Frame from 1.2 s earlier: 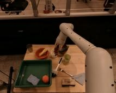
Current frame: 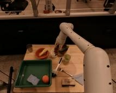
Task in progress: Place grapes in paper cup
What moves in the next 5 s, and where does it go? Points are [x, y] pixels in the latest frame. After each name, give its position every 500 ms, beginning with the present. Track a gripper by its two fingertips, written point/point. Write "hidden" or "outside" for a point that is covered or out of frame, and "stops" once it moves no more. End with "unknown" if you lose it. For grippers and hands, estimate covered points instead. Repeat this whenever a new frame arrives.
white paper cup: [54, 53] [54, 53] [53, 52] [53, 51] [53, 49] [53, 48] stops
bunch of red grapes: [57, 49] [58, 49] [59, 49] [59, 49] stops
robot's right gripper: [59, 51]/[55, 49] [61, 52]/[52, 47] [61, 52]/[51, 47] stops

